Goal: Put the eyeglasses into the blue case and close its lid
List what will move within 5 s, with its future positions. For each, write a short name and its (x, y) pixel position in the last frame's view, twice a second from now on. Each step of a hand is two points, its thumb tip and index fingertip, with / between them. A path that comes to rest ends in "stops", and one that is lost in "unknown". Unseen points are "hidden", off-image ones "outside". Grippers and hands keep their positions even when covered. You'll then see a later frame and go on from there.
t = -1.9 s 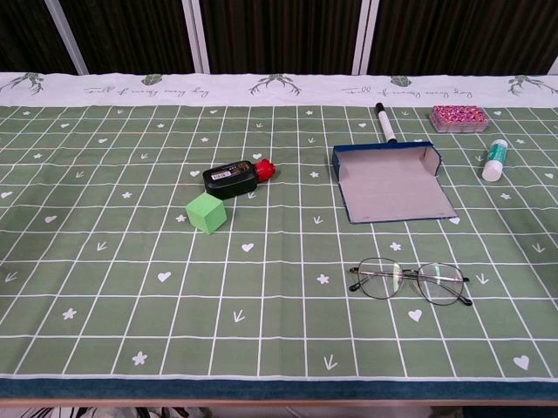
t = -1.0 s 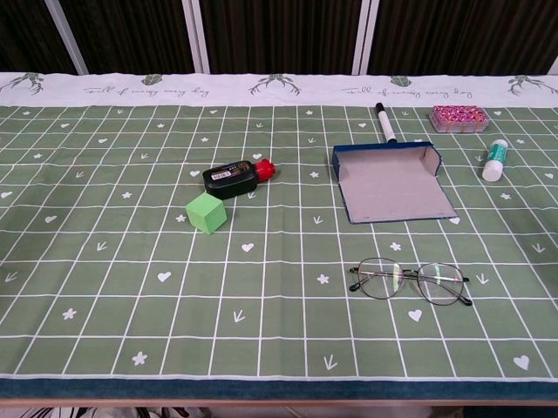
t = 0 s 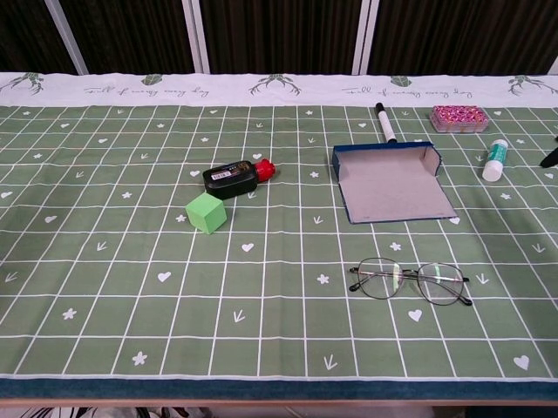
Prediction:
black wire-frame eyeglasses: (410, 281) (410, 281) (410, 281) (410, 281) (410, 281) (410, 281) (409, 280) (408, 280) (408, 266) (425, 219) (430, 158)
right robot hand: (556, 222)/(541, 165) (474, 279)/(453, 222) (439, 289)/(425, 245) (418, 283)/(413, 253) (408, 276)/(410, 257) (405, 274)/(407, 261) (405, 274)/(408, 266) (403, 273)/(407, 266) (405, 259)/(408, 253) (420, 211)/(423, 206) (425, 151)/(427, 145)

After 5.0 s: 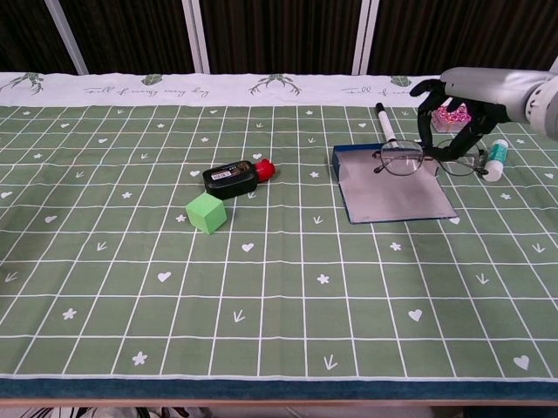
black wire-frame eyeglasses: (430, 158) (418, 158) (403, 167) (405, 168) (402, 170) (399, 169) stops
right robot hand: (425, 151)/(427, 145) (413, 151)/(414, 146) (399, 161)/(400, 158) (401, 163)/(402, 159) (398, 165)/(398, 161) (395, 164)/(396, 161) (395, 165)/(392, 161) (402, 164)/(388, 154) (416, 161)/(393, 135) (453, 182)/(459, 170) (463, 201)/(483, 195)

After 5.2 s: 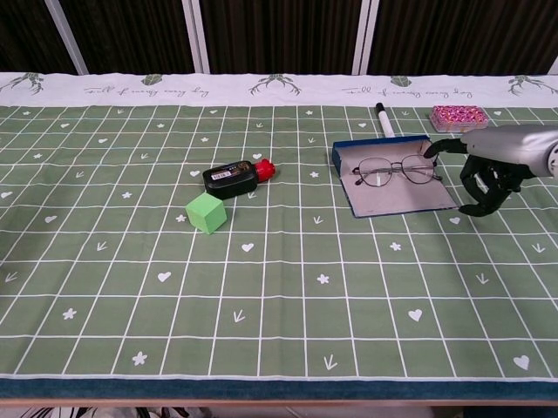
black wire-frame eyeglasses: (397, 170) (397, 170) (397, 170) (397, 170) (396, 170) (394, 166) (392, 162) stops
right robot hand: (460, 209)/(481, 201) (430, 206)/(450, 199) (428, 203)/(447, 199) (428, 207)/(446, 202) (426, 206)/(443, 201) (424, 201)/(440, 196) (418, 195)/(434, 191) (412, 187)/(428, 182) (425, 192)/(442, 187) (449, 204)/(466, 199) (469, 210)/(485, 205)

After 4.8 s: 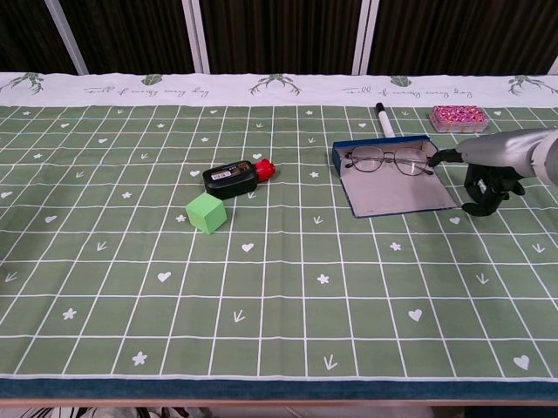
right robot hand: (463, 206)/(480, 201) (477, 216)/(493, 210) (467, 215)/(484, 209) (460, 211)/(476, 204) (457, 206)/(472, 200) (450, 203)/(465, 196) (451, 207)/(455, 190) (444, 216)/(428, 165) (430, 218)/(416, 162) (416, 216)/(406, 165) (411, 216)/(402, 169)

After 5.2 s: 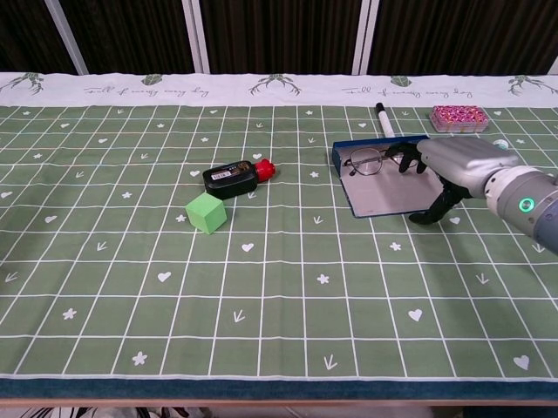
black wire-frame eyeglasses: (385, 159) (385, 158) (383, 153) (379, 146) (378, 143) (378, 143) (378, 143) (378, 147) (380, 154) (388, 172) (391, 178)
blue floral glasses case: (392, 175) (392, 175) (389, 168) (384, 155) (383, 149) (382, 149) (382, 148) (383, 151) (387, 157) (397, 172) (400, 177)
right robot hand: (411, 218)/(402, 171) (409, 214)/(402, 169) (405, 202)/(400, 164) (399, 175)/(392, 142) (396, 160)/(384, 132) (395, 163)/(388, 147) (393, 158)/(390, 147) (394, 161)/(392, 152) (399, 165)/(397, 156) (425, 166)/(423, 158) (426, 165)/(423, 155)

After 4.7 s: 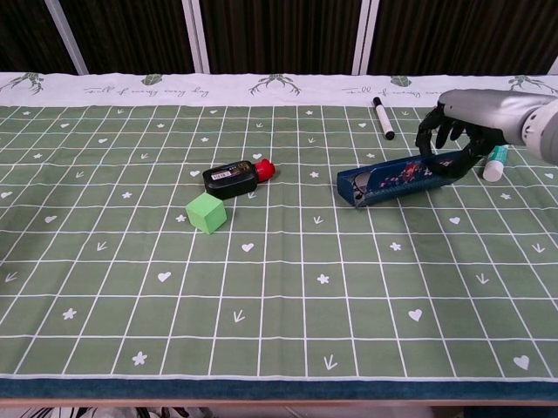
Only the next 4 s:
black wire-frame eyeglasses: (391, 179) (392, 178) (392, 174) (392, 171) (391, 169) stops
blue floral glasses case: (400, 178) (401, 176) (400, 173) (399, 168) (396, 165) stops
right robot hand: (429, 166)/(426, 158) (423, 164)/(419, 154) (418, 161)/(413, 149) (415, 154)/(410, 142) (410, 148)/(406, 136) (406, 147)/(401, 135) (404, 148)/(397, 137) (397, 148)/(387, 120) (389, 147)/(375, 90)

